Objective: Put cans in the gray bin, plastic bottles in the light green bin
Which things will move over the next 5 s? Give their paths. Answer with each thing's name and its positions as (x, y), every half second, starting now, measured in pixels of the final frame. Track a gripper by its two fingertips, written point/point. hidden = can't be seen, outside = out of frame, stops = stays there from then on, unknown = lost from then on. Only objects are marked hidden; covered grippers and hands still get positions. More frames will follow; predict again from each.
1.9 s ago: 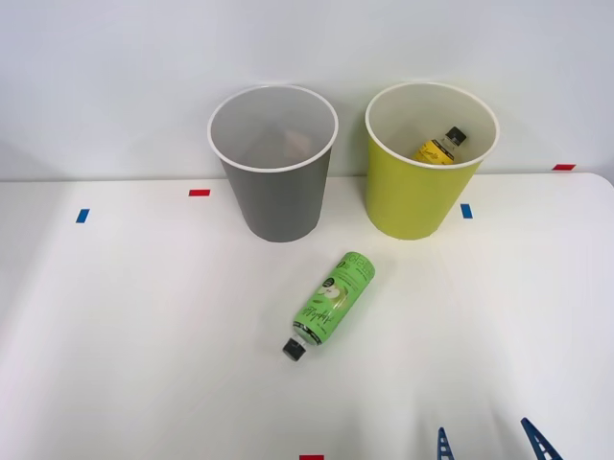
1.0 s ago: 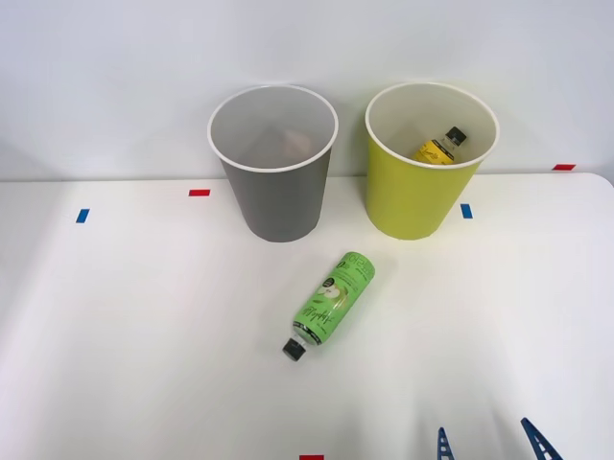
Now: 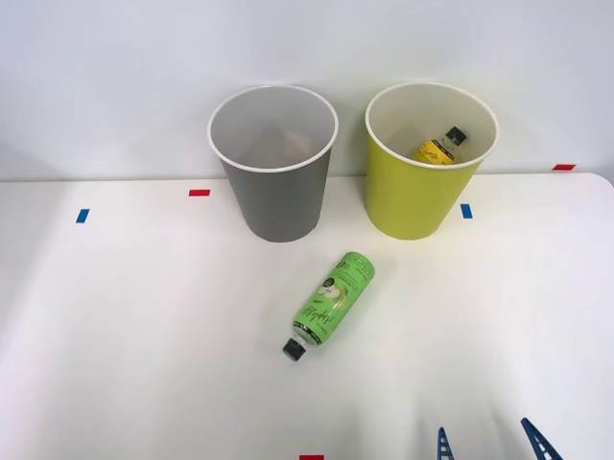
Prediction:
robot's right gripper: (445, 433)/(522, 424) (445, 433)/(522, 424) (441, 434)/(517, 424) (438, 387)/(513, 377) (429, 349)/(497, 345) (400, 297)/(460, 315) (365, 279)/(415, 317) (336, 253)/(376, 297) (332, 263)/(376, 305) (327, 263)/(372, 301) (327, 264)/(373, 302)

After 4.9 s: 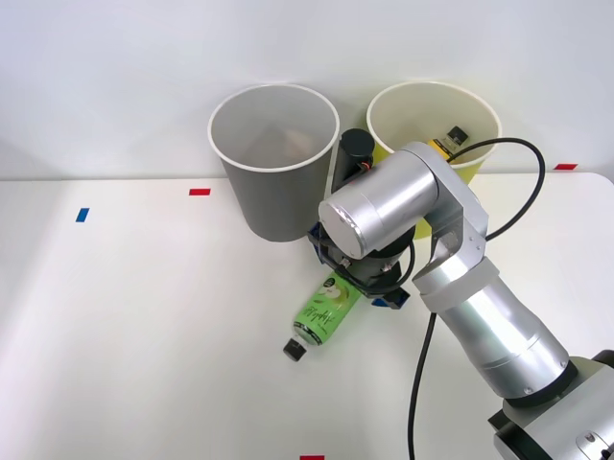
green plastic bottle with black cap: (331, 302) (331, 302) (331, 302) (331, 302) (331, 302) (339, 298) (348, 292) (354, 280) (349, 237) (357, 178) (367, 105)
robot's right gripper: (327, 262)/(372, 300) (327, 268)/(372, 305) (321, 258)/(363, 295) (325, 260)/(368, 296) (327, 267)/(370, 302) (342, 279)/(355, 288) (364, 278)/(371, 280) (359, 244)/(368, 247) (354, 197)/(362, 200) (357, 140)/(366, 144) (369, 52)/(380, 56)

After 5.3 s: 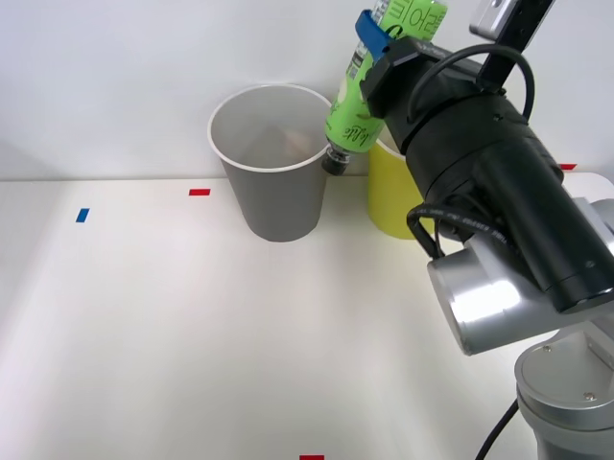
green plastic bottle with black cap: (380, 74) (413, 15) (455, 0) (471, 6) (455, 44) (424, 148) (430, 152) stops
robot's right gripper: (382, 18)/(393, 22) outside outside outside outside outside (439, 69)/(519, 61) (461, 184)/(540, 173) (481, 276)/(557, 271) (503, 325)/(583, 329) (506, 342)/(585, 351)

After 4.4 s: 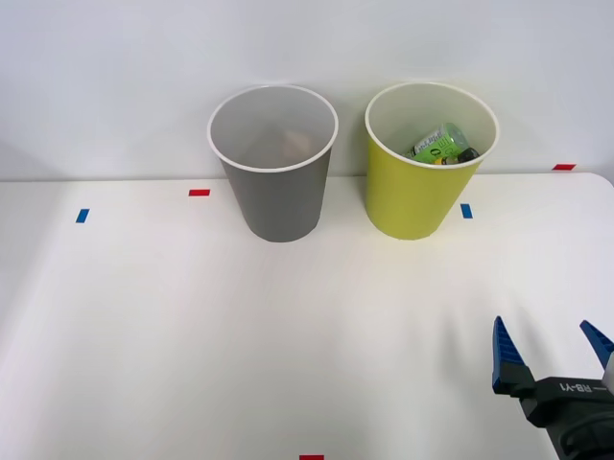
robot's right gripper: (502, 317)/(580, 322) (509, 345)/(590, 351) (478, 336)/(550, 343) (469, 368)/(546, 362) (446, 404)/(521, 396) (445, 418)/(521, 412) stops

